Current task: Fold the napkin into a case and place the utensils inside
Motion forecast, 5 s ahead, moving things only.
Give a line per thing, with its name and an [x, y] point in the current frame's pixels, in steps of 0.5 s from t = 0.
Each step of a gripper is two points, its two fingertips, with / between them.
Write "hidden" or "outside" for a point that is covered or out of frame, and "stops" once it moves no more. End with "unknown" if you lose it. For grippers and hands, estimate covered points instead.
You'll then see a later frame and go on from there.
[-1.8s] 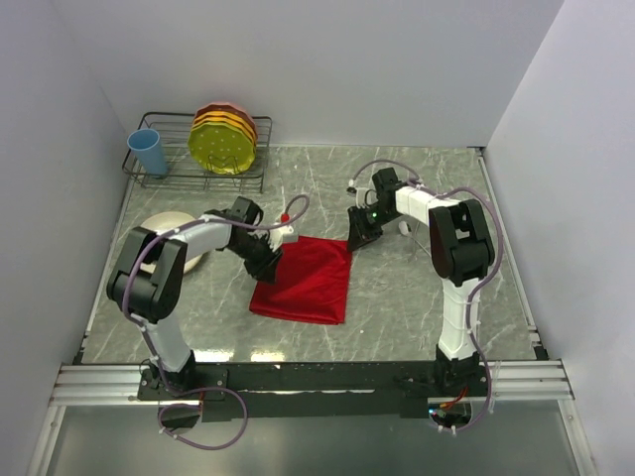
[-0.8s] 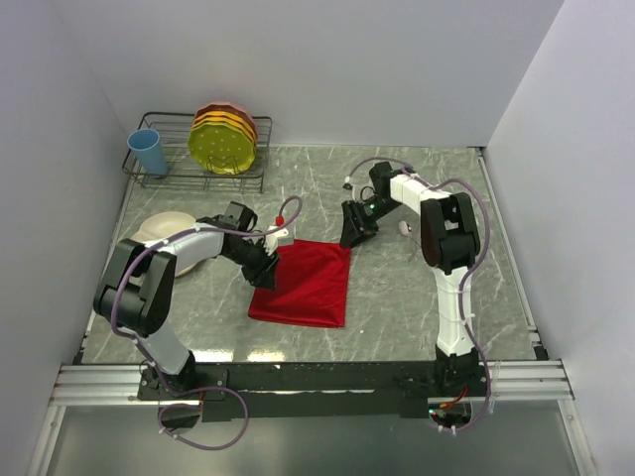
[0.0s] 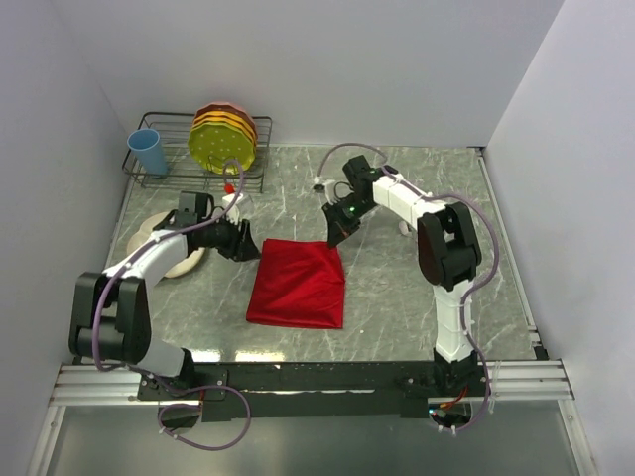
red cloth napkin: [298, 285] [295, 291] [302, 299] stops
robot's left gripper: [252, 250]/[261, 255] [231, 248]/[242, 250] [231, 250]/[240, 254] [267, 261]/[273, 265] [272, 260]/[279, 263] [270, 263]/[279, 265] [274, 271]/[275, 271] [272, 274]/[272, 274] [271, 278]/[271, 278] stops
robot's right gripper: [329, 247]/[329, 247] [323, 279]/[323, 279] [342, 291]/[342, 291] [341, 290]/[341, 290] [344, 291]/[344, 291] [343, 291]/[343, 291] [343, 291]/[343, 291] [345, 299]/[341, 283] [336, 267]/[339, 261] [338, 278]/[346, 274] [344, 285]/[344, 285]

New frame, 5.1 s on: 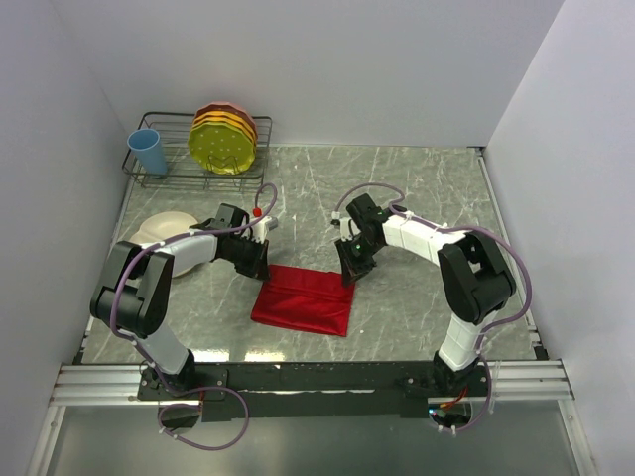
robot's left gripper: [270, 280]/[270, 280] [270, 280]/[270, 280] [263, 274]/[268, 275] [269, 254]/[278, 260] [269, 263]/[274, 265] [265, 242]/[269, 243] [309, 261]/[310, 260] [302, 273]/[306, 269] [309, 264]/[310, 262] [332, 259]/[332, 259] [339, 268]/[339, 268]

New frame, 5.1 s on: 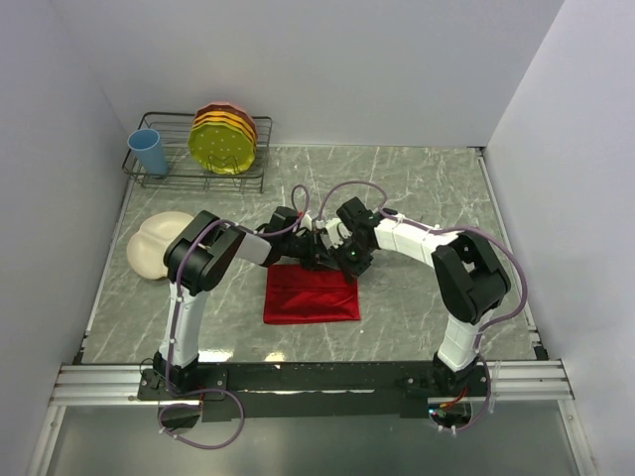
robot's left gripper: [339, 269]/[339, 269] [340, 269]/[340, 269] [339, 269]/[341, 268] [325, 271]/[329, 266] [286, 262]/[289, 258] [305, 288]/[309, 303] [309, 315]/[309, 331] [314, 320]/[314, 320] [319, 311]/[319, 321] [317, 325]/[317, 326] [314, 314]/[314, 314]
robot's right gripper: [347, 282]/[348, 281] [339, 265]/[342, 264] [342, 286]/[344, 286] stops

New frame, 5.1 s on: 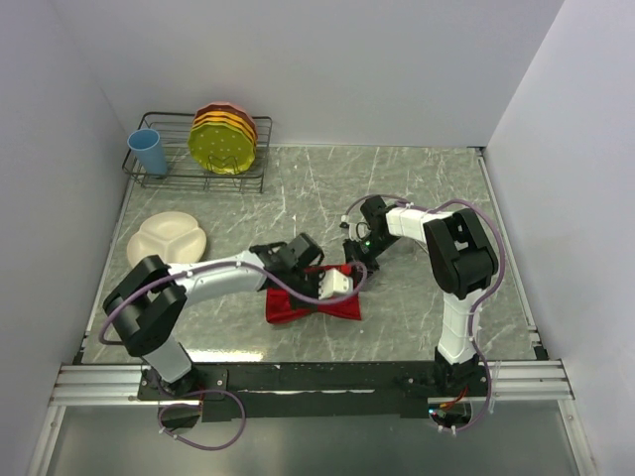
red cloth napkin: [313, 293] [314, 281] [313, 278] [314, 277] stops
robot's left gripper: [315, 309]/[315, 309] [316, 277]/[316, 277] [313, 275]/[313, 275] [313, 275]/[313, 275] [313, 275]/[313, 275] [313, 272]/[313, 272] [314, 268]/[314, 268] [314, 269]/[314, 269] [314, 269]/[314, 269] [313, 268]/[313, 268] [286, 229]/[291, 234]
robot's right gripper: [346, 288]/[346, 288] [347, 286]/[347, 286] [347, 282]/[347, 282] [352, 264]/[353, 264] [348, 248]/[350, 248] [346, 267]/[348, 267] [347, 267]/[348, 267] [355, 256]/[358, 256] [345, 258]/[348, 259] [336, 265]/[339, 266] [338, 267]/[339, 267]

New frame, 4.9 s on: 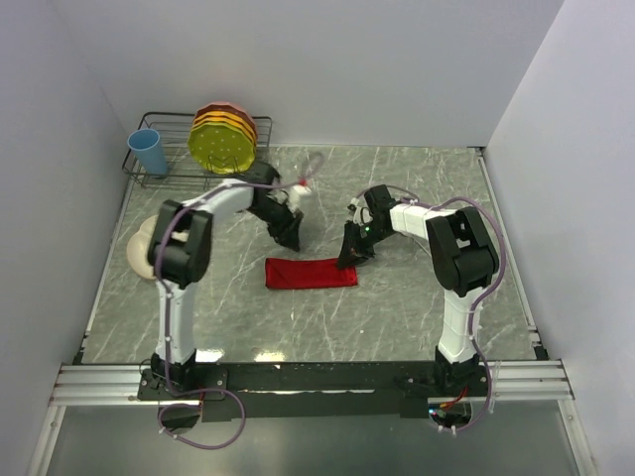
robot's left gripper: [296, 243]/[300, 250] [310, 256]/[315, 256] [299, 275]/[303, 270] [298, 276]/[299, 275] [297, 277]/[298, 276] [296, 276]/[297, 275] [296, 277]/[297, 276] [294, 281]/[295, 280] [297, 276]/[301, 275] [319, 243]/[322, 253] [335, 265]/[334, 278]
robot's right gripper: [337, 267]/[339, 267] [339, 265]/[340, 265] [341, 261]/[342, 261] [325, 256]/[331, 257] [311, 285]/[318, 287] [329, 282]/[335, 286] [327, 258]/[333, 260] [327, 281]/[333, 282] [332, 253]/[339, 254] [347, 248]/[355, 250] [354, 255]/[359, 257]

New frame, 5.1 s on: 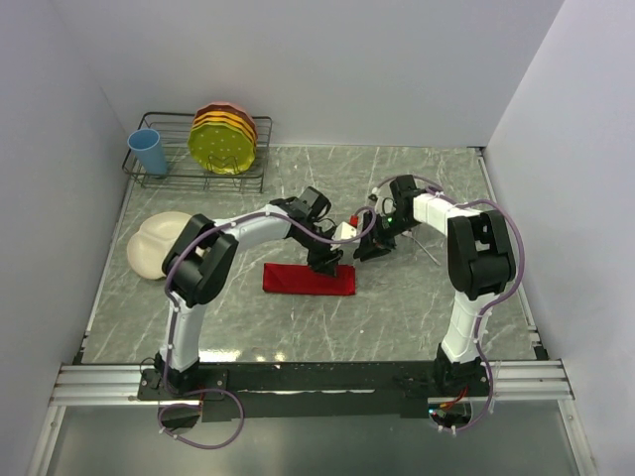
red cloth napkin: [309, 280] [309, 280] [308, 280] [306, 282] [302, 285] stops
robot's left gripper: [337, 265]/[335, 277] [342, 268]/[341, 274] [341, 268]/[339, 276] [335, 280]/[335, 280] [332, 284]/[332, 284] [329, 289]/[329, 289] [317, 288]/[317, 288] stops
robot's right gripper: [355, 256]/[360, 258] [356, 257]/[361, 259] [356, 257]/[362, 259] [352, 260]/[357, 262] [339, 273]/[342, 273] [336, 282]/[339, 283] [336, 283]/[339, 283] [333, 277]/[337, 277] [330, 280]/[335, 279] stops

